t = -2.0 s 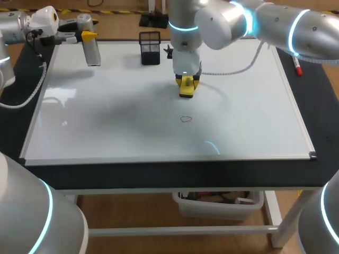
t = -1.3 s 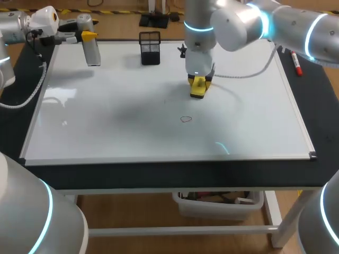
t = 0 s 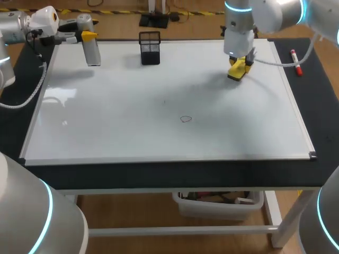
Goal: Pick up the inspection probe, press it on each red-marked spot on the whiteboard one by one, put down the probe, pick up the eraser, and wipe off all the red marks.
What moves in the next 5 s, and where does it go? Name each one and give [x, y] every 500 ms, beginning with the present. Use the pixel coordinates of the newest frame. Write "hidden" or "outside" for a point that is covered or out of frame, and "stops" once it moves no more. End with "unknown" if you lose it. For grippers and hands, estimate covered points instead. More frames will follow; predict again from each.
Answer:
gray inspection probe: [89, 40] [89, 40] [89, 40] [95, 44] [102, 49] [119, 59] [133, 71] [147, 83] [165, 91] [177, 95] [182, 95]
yellow whiteboard eraser: [240, 69] [253, 69] stops
robot's left gripper: [94, 27] [94, 27] [94, 27] [95, 28] [107, 36] [124, 47] [138, 59] [153, 71] [173, 81] [185, 85] [191, 85]
robot's right gripper: [242, 68] [254, 69] stops

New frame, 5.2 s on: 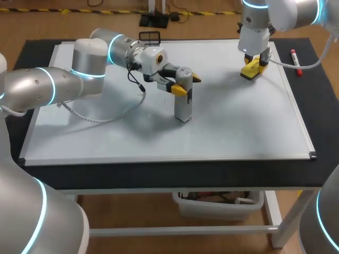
gray inspection probe: [183, 95] [184, 95] [184, 95] [184, 95] [183, 93] [169, 76] [146, 59] [122, 49] [110, 46] [104, 46] [101, 46]
yellow whiteboard eraser: [254, 69] [254, 69] [254, 69] [254, 69] [254, 69] [254, 69] [254, 69] [254, 69] [254, 69] [254, 69] [247, 72]
robot's left gripper: [192, 85] [193, 85] [193, 85] [192, 85] [192, 84] [179, 65] [151, 47] [126, 35] [111, 33] [106, 33] [106, 33]

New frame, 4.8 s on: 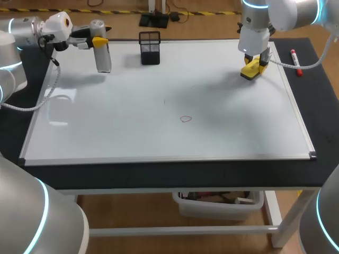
yellow whiteboard eraser: [254, 69] [236, 76] [218, 84] [199, 98] [182, 107] [177, 112] [175, 115] [179, 116] [189, 117] [195, 115] [197, 105]
robot's right gripper: [256, 68] [240, 70] [220, 82] [200, 98] [183, 107] [178, 112] [175, 115] [180, 116] [190, 117] [196, 116] [200, 102]

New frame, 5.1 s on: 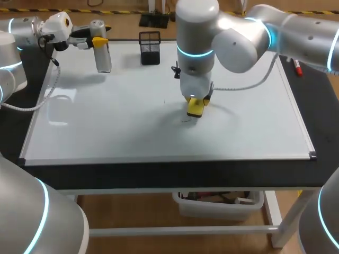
yellow whiteboard eraser: [197, 103] [179, 111] [173, 117] [179, 120] [188, 120] [194, 119] [200, 112] [202, 99] [202, 99] [206, 94] [212, 78]
robot's right gripper: [198, 102] [179, 111] [174, 117] [181, 119] [191, 119] [196, 119] [202, 113] [203, 99] [204, 98] [207, 93] [215, 76]

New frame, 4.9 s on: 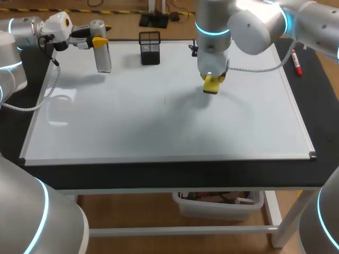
yellow whiteboard eraser: [212, 80] [211, 68] [205, 60] [194, 56] [189, 56] stops
robot's right gripper: [213, 80] [212, 67] [206, 59] [195, 55] [190, 55] [189, 55] [190, 56] [192, 55] [197, 51] [204, 45] [209, 38]

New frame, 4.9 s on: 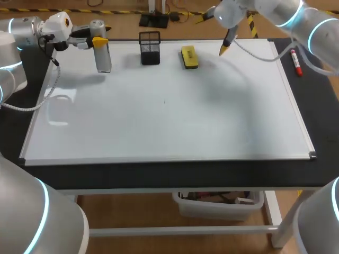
gray inspection probe: [101, 46] [101, 46] [101, 46] [101, 46] [101, 46] [113, 28] [125, 19] [137, 13] [144, 9] [144, 12] [147, 15]
robot's left gripper: [106, 33] [106, 33] [106, 33] [106, 33] [106, 34] [118, 15] outside outside outside outside [153, 0]
robot's right gripper: [208, 39] [213, 33] [222, 23] stops

